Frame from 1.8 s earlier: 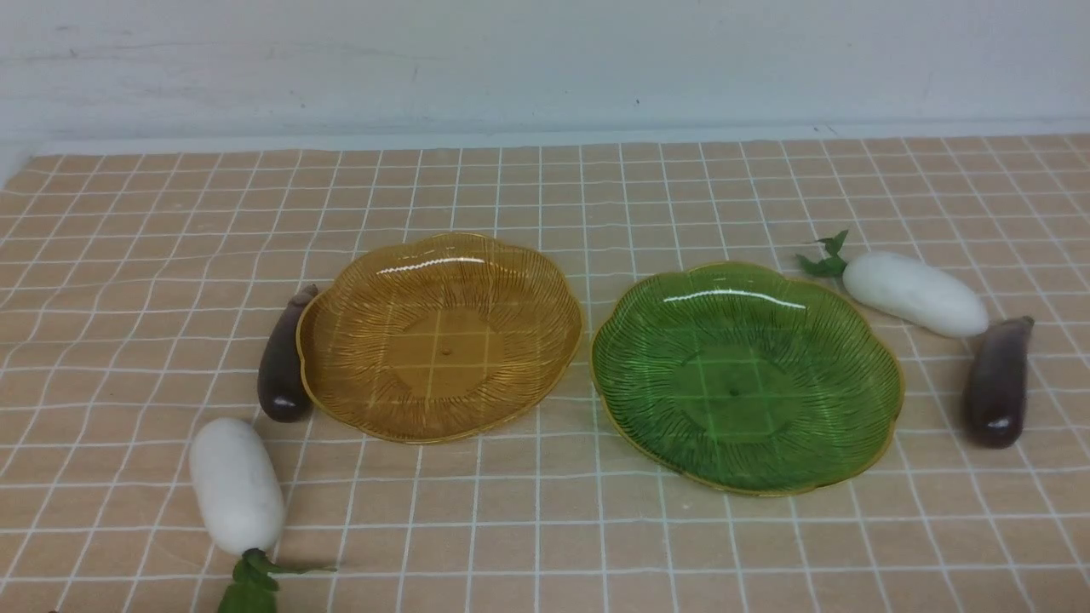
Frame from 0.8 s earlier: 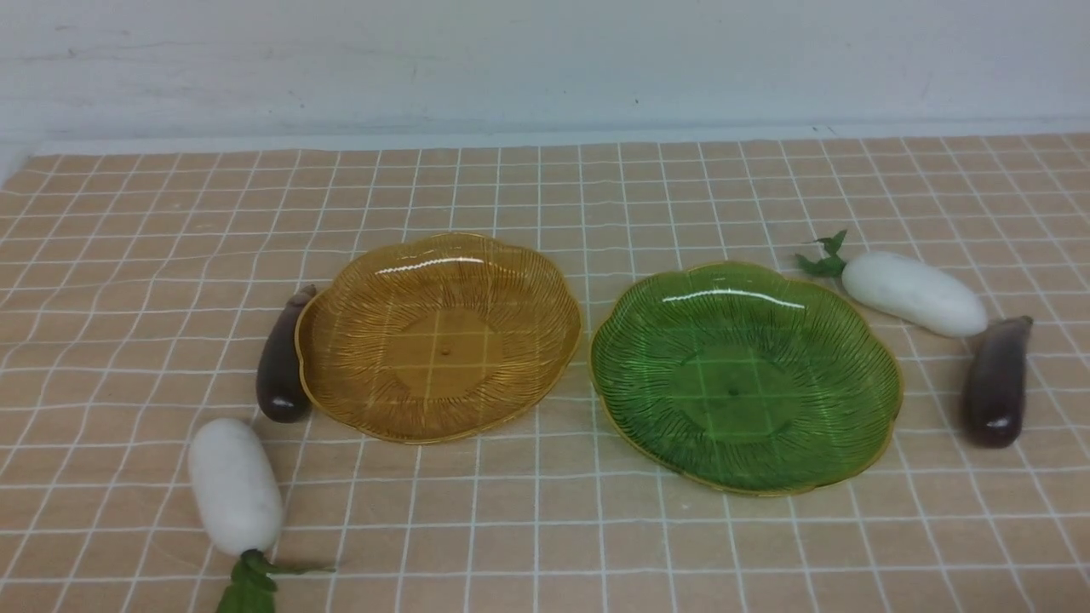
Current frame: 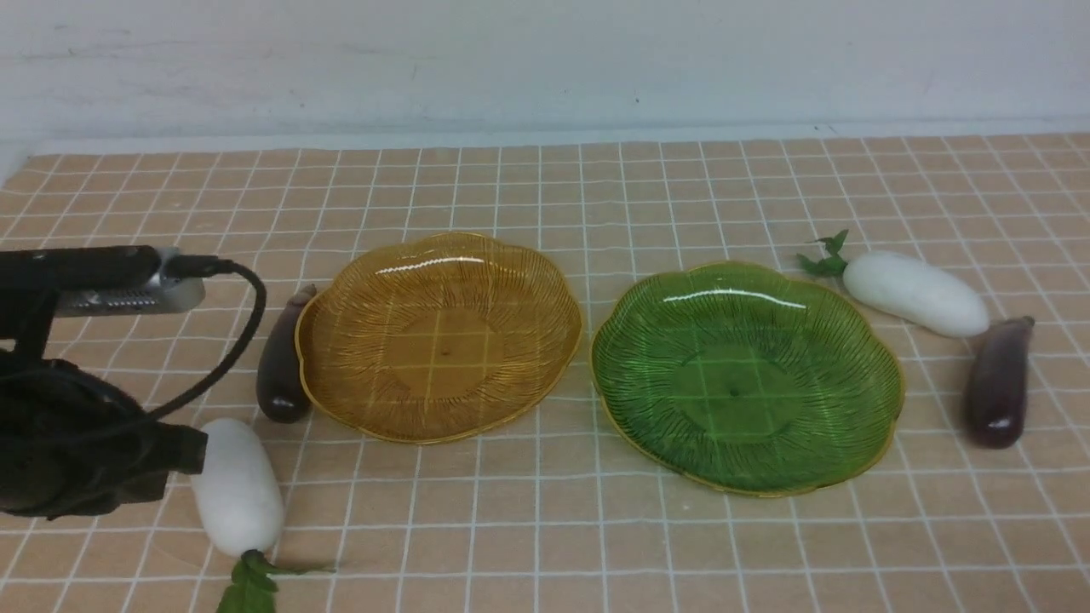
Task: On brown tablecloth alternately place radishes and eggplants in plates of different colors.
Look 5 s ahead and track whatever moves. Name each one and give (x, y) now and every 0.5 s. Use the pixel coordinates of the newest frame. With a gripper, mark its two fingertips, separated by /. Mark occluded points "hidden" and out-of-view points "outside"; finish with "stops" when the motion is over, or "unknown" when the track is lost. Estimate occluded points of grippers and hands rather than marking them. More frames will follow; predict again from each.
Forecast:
white radish with green leaves: (240, 504) (231, 505) (222, 507) (256, 442) (354, 278) (380, 313) (402, 342) (409, 343) stops
dark purple eggplant: (284, 359) (284, 359) (284, 359) (284, 359) (284, 359) (284, 359) (284, 359) (286, 359) (291, 359) (274, 367) (366, 265)
robot's left gripper: (163, 476)/(163, 476) (205, 442)/(220, 440) (200, 488)/(293, 471) (225, 362)/(282, 360) (372, 296)/(426, 296) (290, 208)/(302, 209) (271, 276)/(310, 275) (273, 299)/(330, 296) (281, 333)/(308, 332) (255, 269)/(279, 265) (656, 259)/(680, 259)
robot's right gripper: outside outside (1077, 539)/(1077, 539) (1076, 542)/(1076, 542) (1076, 542)/(1076, 542) (1076, 537)/(1076, 537) (1074, 563)/(1074, 563) (1074, 562)/(1074, 562) (1074, 562)/(1074, 562) (1073, 573)/(1073, 573) outside

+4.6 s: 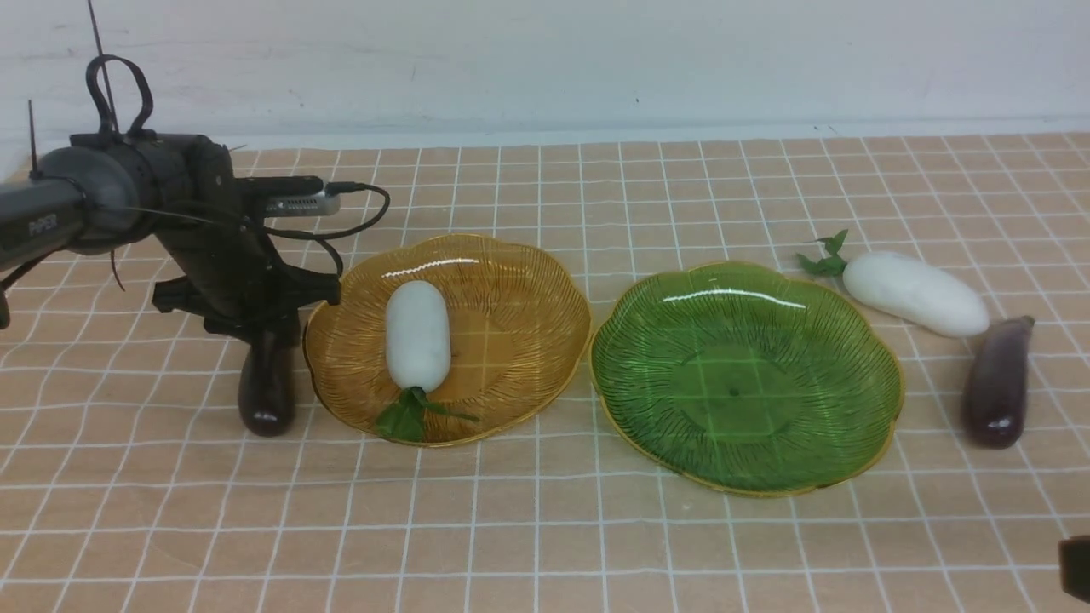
dark purple eggplant: (269, 370) (390, 238) (561, 324) (708, 394) (760, 403) (788, 402) (760, 403) (754, 404) (766, 409) (758, 405) (758, 405)
purple eggplant: (998, 385) (998, 385) (998, 385) (998, 385) (1000, 386) (984, 349) (856, 313) (708, 362) (702, 385) stops
robot's left gripper: (293, 228)/(317, 224) (705, 296)/(735, 298) (641, 295)/(702, 301) (444, 175)/(444, 175) (341, 262)/(341, 262) (295, 322)/(295, 322) (298, 320)/(298, 320) (298, 321)/(298, 321) (296, 329)/(296, 329) stops
robot's right gripper: (1073, 573)/(1073, 573) outside outside (1079, 304)/outside (977, 355)/(1058, 380) (998, 322)/(1054, 338) (694, 314)/(753, 316) (722, 240)/(794, 222) (873, 257)/(923, 222) (879, 301)/(925, 266) (890, 304)/(929, 272)

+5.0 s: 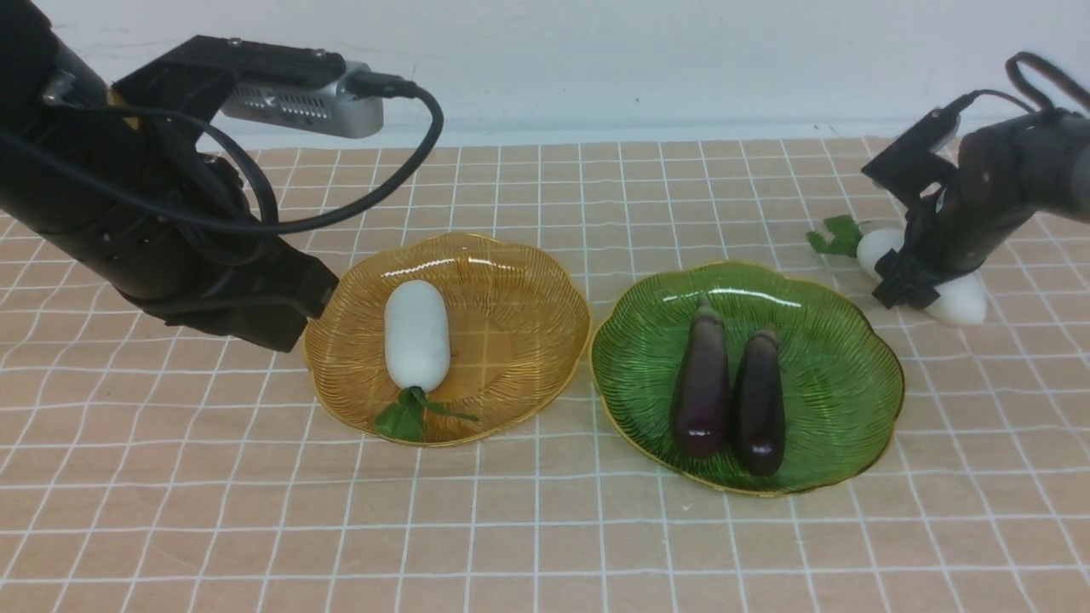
white radish with green leaves: (911, 271) (879, 153) (687, 243) (496, 334) (462, 339) stops
robot's left gripper: (295, 332)/(295, 332) (301, 316)/(301, 316) (308, 323)/(308, 323) (306, 328)/(306, 328) (186, 302)/(186, 302) (58, 468)/(58, 468) (75, 510)/(75, 510) outside outside outside outside
robot's right gripper: (890, 304)/(929, 272) (744, 147)/(795, 150) (471, 260)/(522, 255) (452, 276)/(519, 270) outside outside outside outside outside outside outside

